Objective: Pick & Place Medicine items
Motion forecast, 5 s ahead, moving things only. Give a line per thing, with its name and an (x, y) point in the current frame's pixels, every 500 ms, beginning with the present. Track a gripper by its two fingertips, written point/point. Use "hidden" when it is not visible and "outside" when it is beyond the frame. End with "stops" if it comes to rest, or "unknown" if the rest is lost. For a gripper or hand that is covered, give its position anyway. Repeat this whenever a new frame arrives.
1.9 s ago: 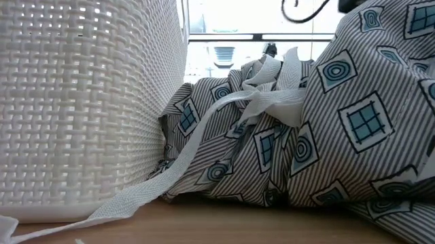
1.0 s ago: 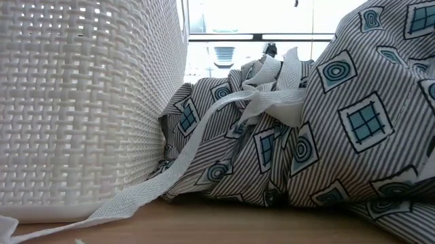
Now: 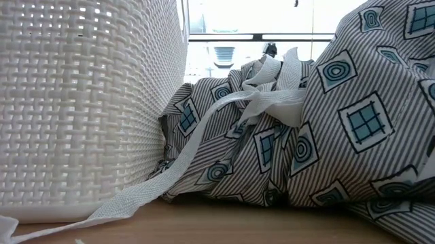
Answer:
black robot gripper: outside outside outside outside (357, 85)/(384, 91) (343, 95)/(370, 102) (330, 108)/(353, 119) (324, 115)/(346, 127) (318, 123)/(339, 136) (314, 125)/(334, 139) (311, 121)/(333, 133)

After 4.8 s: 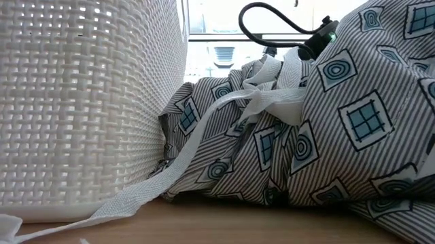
black robot gripper: (313, 125)/(333, 139) (310, 113)/(333, 124) (334, 96)/(360, 104) (364, 79)/(391, 86) (387, 71)/(411, 78) outside outside outside outside outside outside

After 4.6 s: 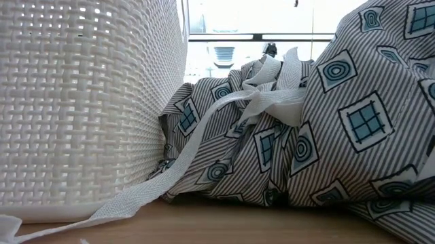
gray striped patterned gown: (325, 130) (325, 130) (325, 130) (325, 130) (325, 130) (325, 130) (325, 130) (322, 133) (313, 140) (305, 148) (297, 152)

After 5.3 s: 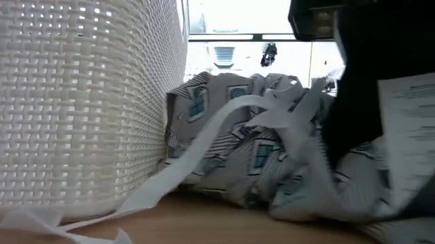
gray striped patterned gown: (294, 152) (295, 143) (309, 127) (321, 106) (332, 84) (301, 59) (243, 30) (210, 17) (213, 20) (216, 21) (218, 21)
black robot gripper: (331, 172)/(326, 163) (323, 158)/(321, 152) (319, 119)/(317, 114) outside outside outside outside outside outside outside outside

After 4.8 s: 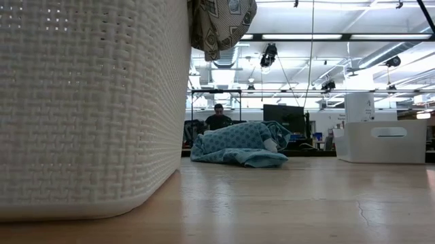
gray striped patterned gown: (217, 22) (219, 21) (220, 19) (219, 18) (218, 18) (212, 14) (206, 11) hidden hidden hidden hidden
black robot gripper: outside outside outside outside outside outside (209, 10)/(207, 3) outside (217, 9)/(220, 5) (237, 56)/(239, 56) (253, 92)/(256, 96)

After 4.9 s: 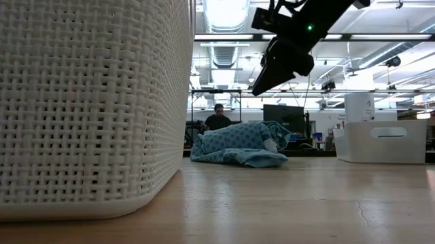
black robot gripper: (252, 93)/(255, 96) (257, 90)/(261, 100) (271, 100)/(275, 118) (282, 114)/(285, 139) (277, 114)/(277, 138) (277, 112)/(276, 136) (282, 120)/(290, 143) (281, 123)/(292, 148) (277, 121)/(288, 148) (270, 119)/(282, 144) (263, 124)/(276, 148)

